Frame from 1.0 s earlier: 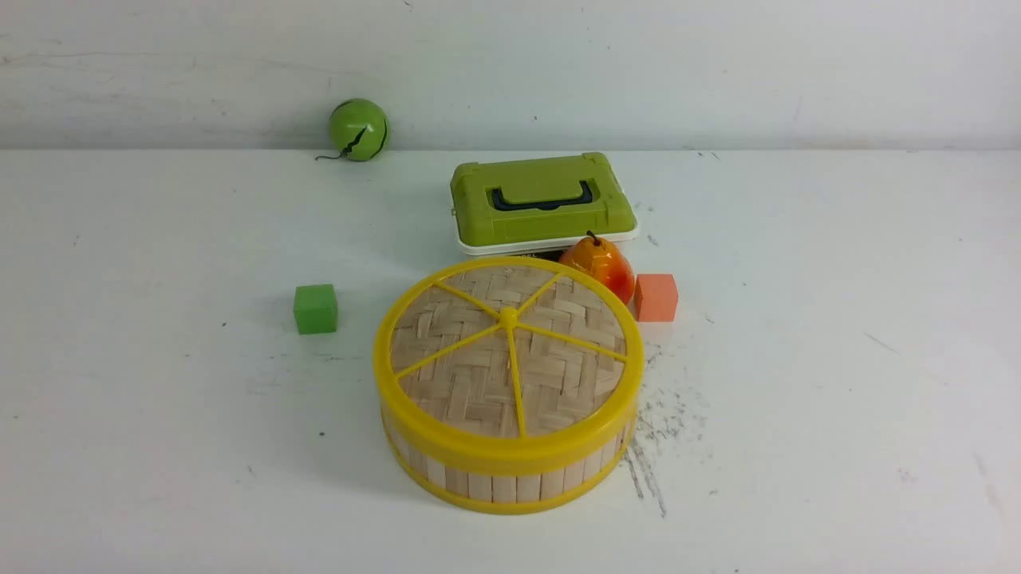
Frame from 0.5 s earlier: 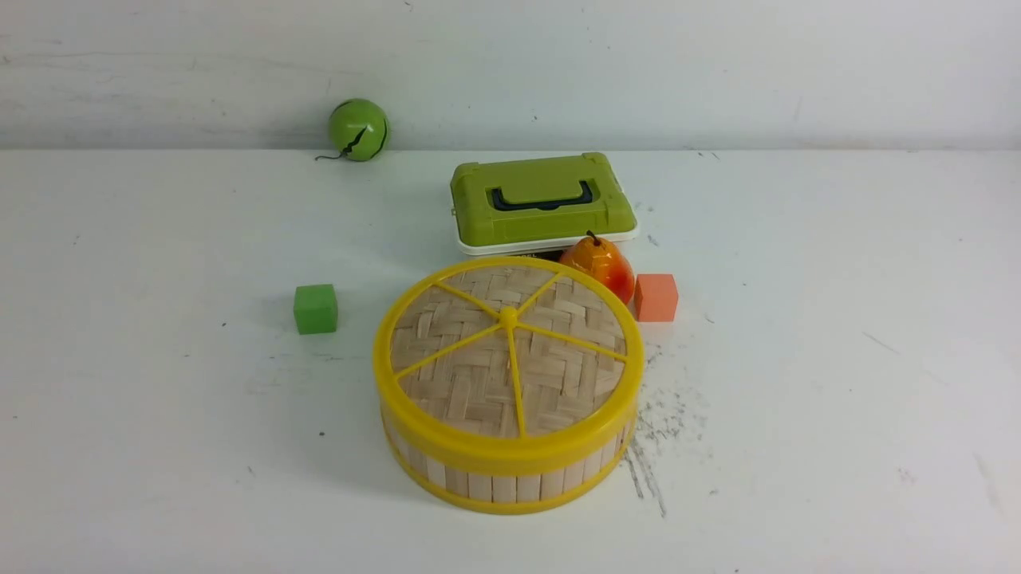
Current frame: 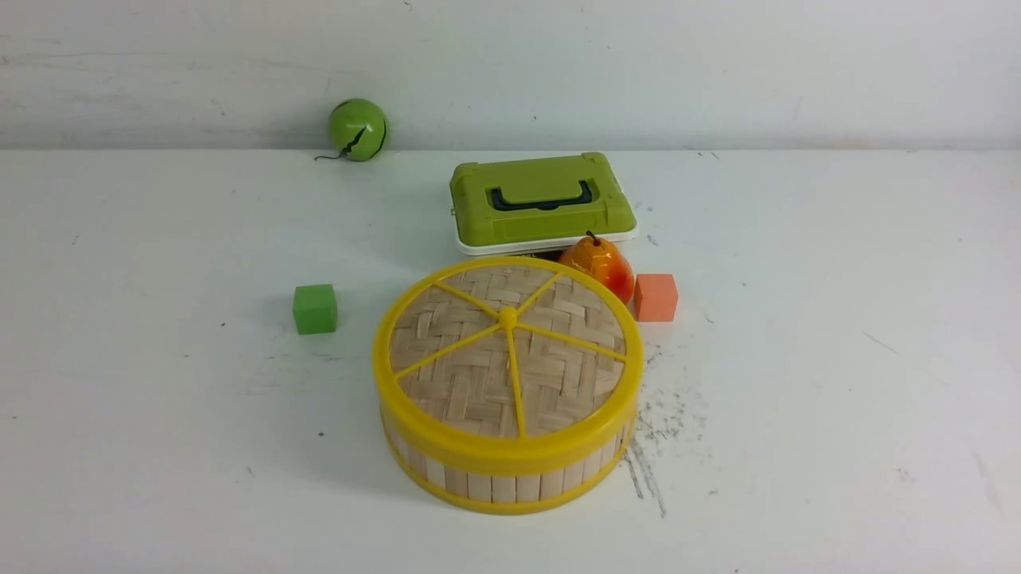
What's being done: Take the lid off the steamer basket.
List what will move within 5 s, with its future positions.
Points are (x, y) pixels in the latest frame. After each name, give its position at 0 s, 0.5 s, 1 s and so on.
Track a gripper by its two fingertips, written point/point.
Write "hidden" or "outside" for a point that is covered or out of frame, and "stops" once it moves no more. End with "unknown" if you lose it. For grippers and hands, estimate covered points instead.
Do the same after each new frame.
yellow-rimmed woven steamer lid: (509, 362) (509, 362) (509, 362) (509, 362) (509, 362) (509, 362) (509, 362) (511, 346) (513, 325) (639, 343) (847, 386)
robot's right gripper: outside outside outside outside outside (722, 284)/(724, 282) (515, 269)/(542, 248) (499, 316)/(530, 294) (502, 317)/(513, 310) (633, 171)/(647, 161) (842, 336)/(858, 332)

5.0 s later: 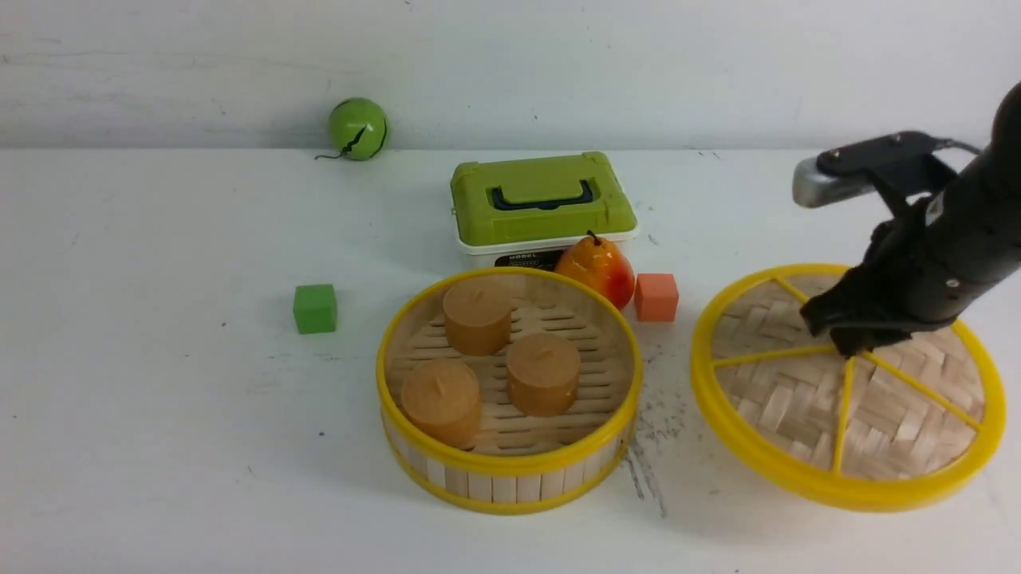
yellow-rimmed woven steamer lid: (847, 386) (822, 404) (796, 422) stops
robot's right gripper: (842, 336)/(858, 332) (794, 387)/(807, 383) (808, 338)/(845, 328) outside outside outside outside outside stops

